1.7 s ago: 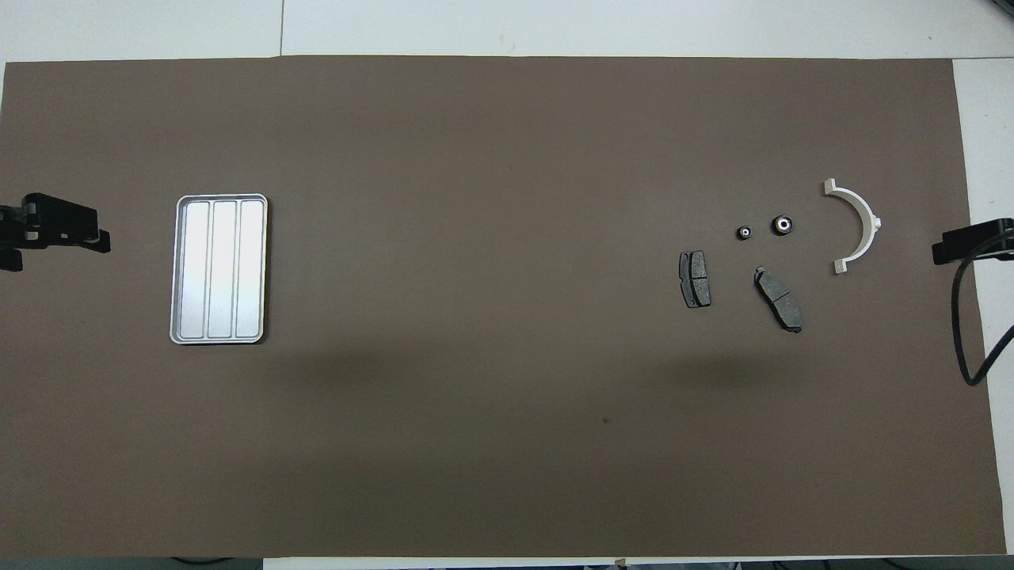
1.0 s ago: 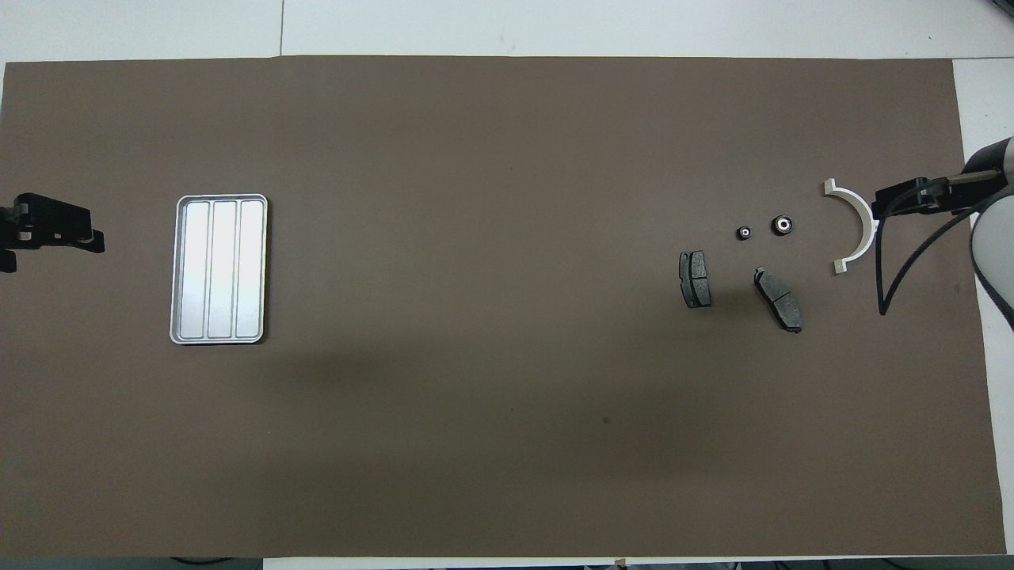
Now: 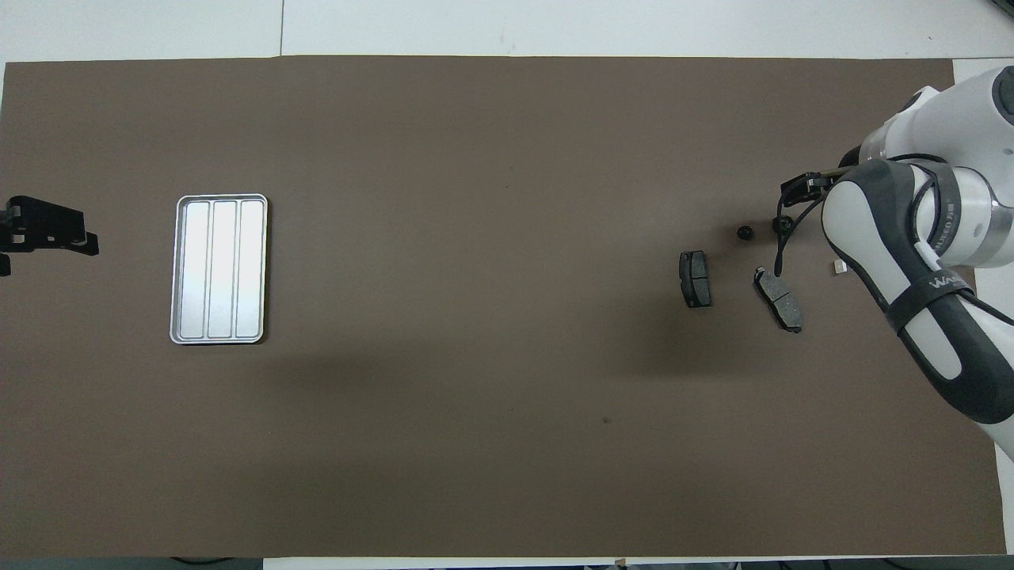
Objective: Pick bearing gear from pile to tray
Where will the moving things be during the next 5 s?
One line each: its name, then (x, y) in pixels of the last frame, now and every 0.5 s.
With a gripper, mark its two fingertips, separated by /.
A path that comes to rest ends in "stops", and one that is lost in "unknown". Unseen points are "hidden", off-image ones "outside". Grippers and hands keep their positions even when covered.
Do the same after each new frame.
robot's right gripper: (848, 193)/(790, 199) (836, 198)/(780, 203) (815, 214)/(761, 221) (813, 225)/(760, 231) (812, 227)/(763, 233) (812, 227)/(764, 232) (805, 227)/(769, 231) (798, 224)/(779, 226) (792, 182)/(769, 184) (622, 229)/(598, 226) (514, 295)/(491, 291)

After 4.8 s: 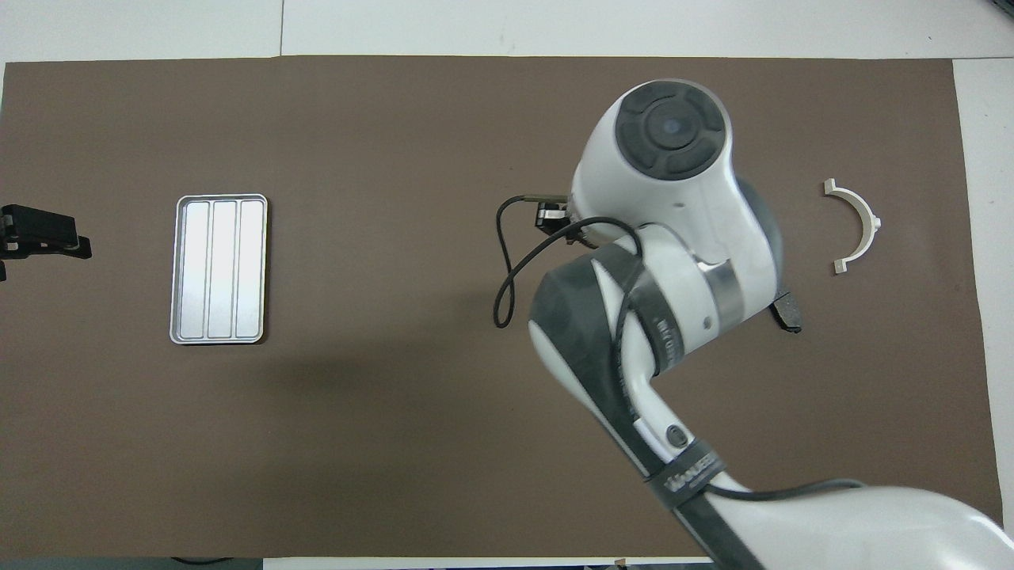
robot's left gripper: (80, 248)/outside (86, 253)/(6, 275) (90, 257)/(11, 279) (97, 257)/(18, 279) (102, 258)/(24, 281) (143, 253)/(66, 280) (281, 250)/(212, 282) (429, 251)/(371, 282) (487, 259)/(434, 285) (501, 271)/(449, 295) (504, 288)/(455, 309)
robot's right gripper: (546, 275)/(522, 271) (508, 301)/(485, 297) (498, 312)/(478, 309) (499, 315)/(479, 312) (516, 315)/(472, 307) (640, 224)/(578, 218) (826, 177)/(763, 190) (814, 204)/(757, 217) (796, 203)/(745, 215) (778, 208)/(729, 220) (768, 218)/(720, 230)

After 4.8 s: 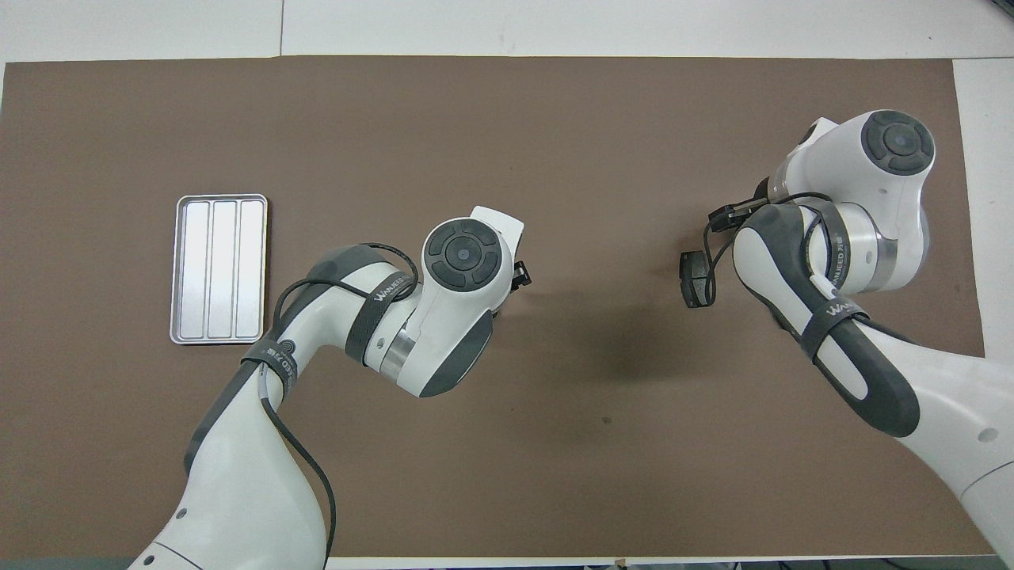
robot's left gripper: (506, 284)/(454, 307) (502, 290)/(456, 310) (506, 295)/(461, 314) (501, 299)/(464, 314) (503, 301)/(466, 316) (500, 302)/(468, 315) (500, 301)/(468, 315) (499, 302)/(468, 316) (495, 305)/(473, 315) (491, 302)/(473, 311) (430, 259)/(411, 270)
robot's right gripper: (769, 213)/(721, 225) (770, 230)/(722, 240) (758, 234)/(740, 238) (753, 234)/(740, 237) (762, 218)/(748, 221) stops

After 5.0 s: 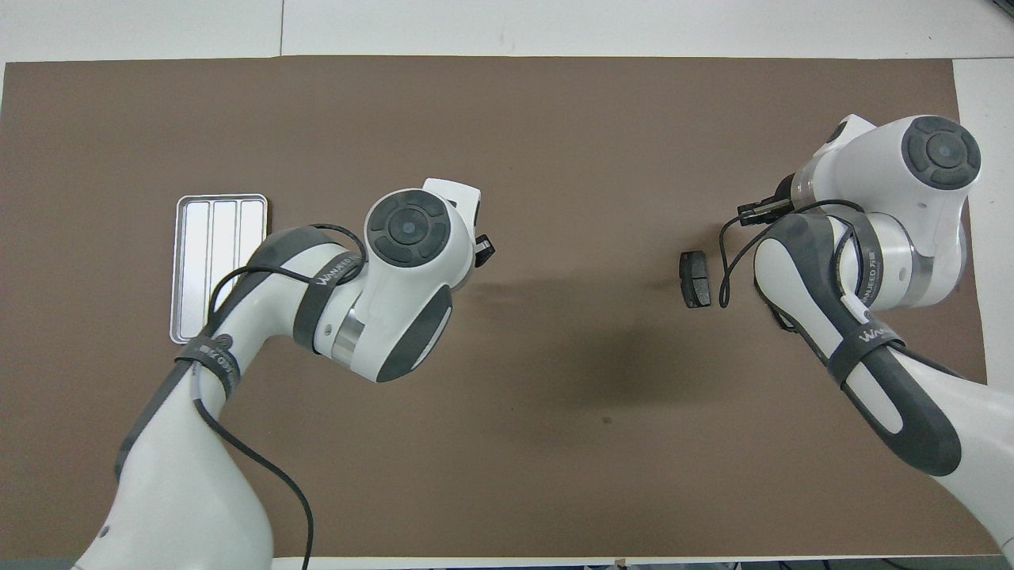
larger black bearing gear: hidden (280, 249) (220, 257) (214, 277) (226, 295) (230, 295) (230, 295) (230, 295) (230, 295) hidden (230, 295)
robot's left gripper: (435, 260)/(416, 271) (312, 244)/(290, 252) (221, 247)/(199, 253) (220, 268)/(199, 274) (231, 287)/(211, 292) (236, 289)/(213, 296) (243, 284)/(200, 296) (247, 251)/(201, 266) (376, 248)/(322, 275) (509, 277)/(457, 306) (524, 300)/(474, 323)
robot's right gripper: (761, 215)/(747, 218) (633, 249)/(618, 248) (507, 333)/(492, 331) (504, 334)/(490, 332) (505, 334)/(491, 332) (505, 333)/(492, 331) (542, 311)/(497, 301) (686, 229)/(619, 228) (923, 220)/(845, 237) outside/(924, 266) (1005, 264)/(914, 275)

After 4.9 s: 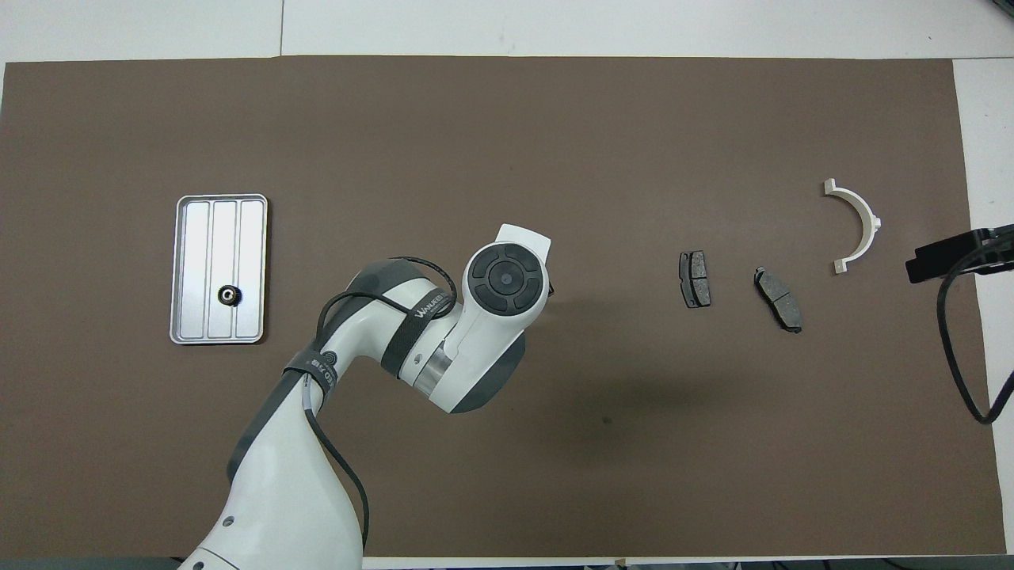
smaller black bearing gear: hidden hidden hidden hidden hidden hidden hidden (280, 239) (252, 237) (222, 241) (231, 242)
robot's left gripper: (525, 299)/(475, 323) (518, 305)/(476, 325) (522, 310)/(481, 329) (515, 315)/(485, 329) (507, 319)/(493, 326) (502, 316)/(490, 322) (449, 279)/(436, 287) (332, 243)/(318, 249) (238, 232)/(224, 237) (221, 235)/(207, 239) (232, 238)/(219, 242)
robot's right gripper: (1005, 262)/(915, 273) (1003, 269)/(913, 279) (1005, 269)/(915, 279) (1008, 267)/(917, 277) outside/(926, 272) outside/(946, 260) outside/(944, 259) outside/(934, 255) (1009, 253)/(919, 261) (999, 258)/(911, 266) (992, 261)/(905, 269)

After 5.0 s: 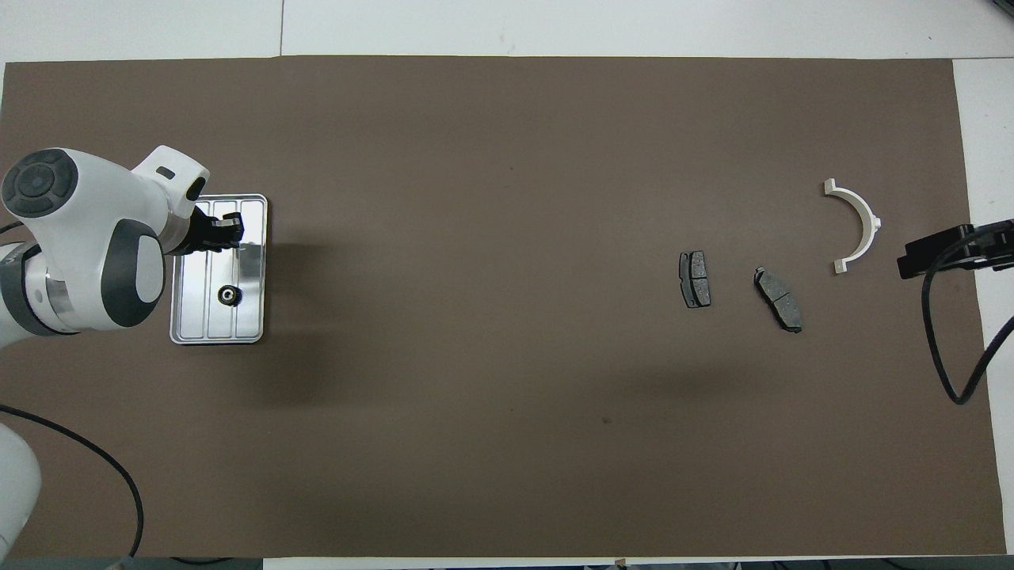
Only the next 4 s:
robot's left gripper: (232, 238)/(219, 242) (237, 238)/(223, 241) (241, 236)/(219, 242) (224, 211)/(168, 227) (158, 206)/(91, 227) (103, 251)/(26, 277) (110, 256)/(32, 281) (111, 235)/(34, 259) (110, 232)/(33, 256)
robot's right gripper: (992, 261)/(905, 269) (990, 266)/(904, 273) (1000, 268)/(914, 273) (1012, 269)/(925, 273) stops

